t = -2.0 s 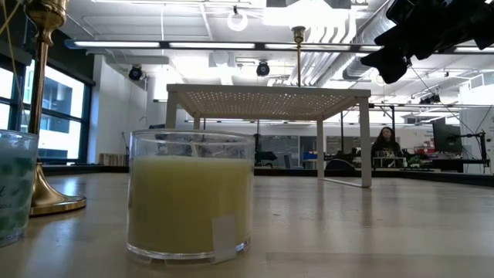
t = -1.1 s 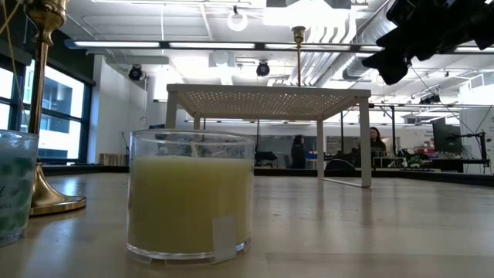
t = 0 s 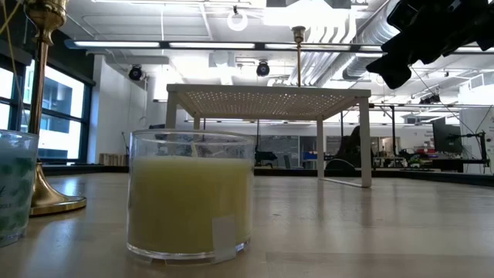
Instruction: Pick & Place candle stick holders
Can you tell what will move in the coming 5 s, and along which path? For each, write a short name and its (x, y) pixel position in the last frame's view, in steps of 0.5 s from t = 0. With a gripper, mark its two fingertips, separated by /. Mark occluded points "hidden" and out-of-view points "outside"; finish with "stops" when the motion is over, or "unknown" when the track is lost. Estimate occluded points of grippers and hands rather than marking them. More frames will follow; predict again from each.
purple candle in glass jar: hidden hidden hidden (315, 9) (314, 18) (313, 23) (312, 24) (311, 25) (314, 23) (319, 18) (325, 14)
robot's left gripper: outside outside outside outside outside (299, 1)/outside (300, 1)/outside (301, 1)/outside (300, 2)/outside outside outside
robot's right gripper: (381, 48)/(367, 66) (393, 36)/(373, 56) outside/(379, 16) (393, 1)/(362, 25) (359, 9)/(337, 27) (342, 6)/(322, 21) (322, 8)/(306, 22) (319, 13)/(304, 24) (318, 14)/(304, 24) (316, 23)/(304, 31) (326, 12)/(318, 19)

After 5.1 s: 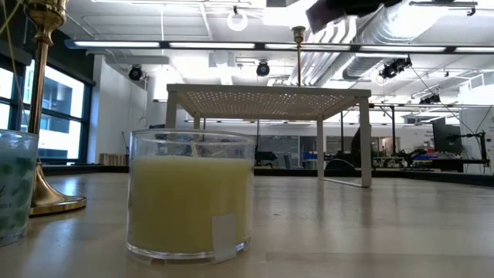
purple candle in glass jar: (326, 13) (333, 8) (325, 39) (321, 69) (323, 82) (324, 82) (325, 82) (327, 81) (329, 81) stops
robot's right gripper: (329, 2)/(322, 9) outside (322, 23)/(322, 33) (319, 75)/(321, 78) (321, 78)/(324, 82) (326, 84)/(328, 87) (327, 82)/(328, 85) (329, 78)/(330, 81) (330, 78)/(331, 82) (332, 80)/(333, 83) (335, 79)/(334, 81)

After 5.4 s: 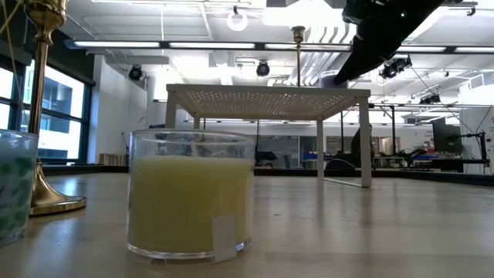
purple candle in glass jar: (333, 83) (332, 80) (328, 75) (324, 74) (323, 77) (323, 78) (325, 80) (319, 81) stops
robot's right gripper: (335, 82)/(337, 83) (334, 81)/(337, 83) (332, 76)/(331, 79) (327, 75)/(325, 78) (326, 77)/(325, 78) (326, 76)/(325, 78) (325, 77)/(326, 78) (325, 77)/(326, 77) (326, 74)/(327, 75) (355, 55)/(352, 57) (395, 3)/(382, 22)

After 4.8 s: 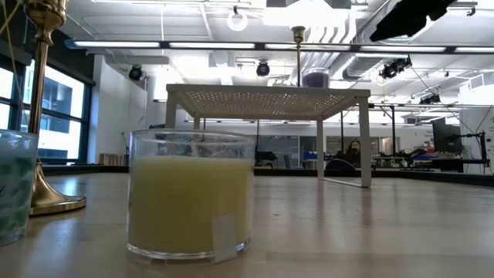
robot's right gripper: (377, 28)/(371, 38) outside outside outside outside outside/(389, 4) outside/(389, 1) outside/(389, 1) outside/(388, 1) outside outside

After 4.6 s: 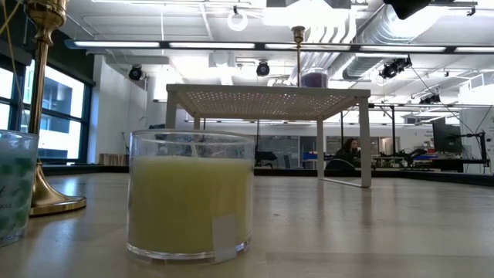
robot's right gripper: outside outside/(382, 1) outside/(381, 1) outside/(380, 2) outside/(378, 3) outside/(374, 9) outside/(370, 13) stops

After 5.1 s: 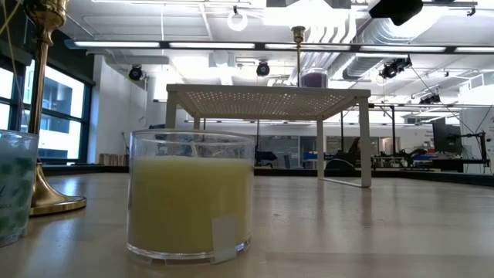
brass candlestick holder: (42, 107) (42, 107) (42, 107) (51, 105) (76, 80) (103, 22) hidden hidden hidden hidden hidden
robot's left gripper: outside (32, 20)/(35, 9) (58, 17)/(63, 6) (55, 54)/(59, 50) (75, 78)/(76, 78) outside outside outside outside outside outside
robot's right gripper: outside/(372, 14) outside/(372, 13) outside/(372, 13) outside/(373, 13) outside/(372, 13) outside/(370, 5) outside outside outside outside outside

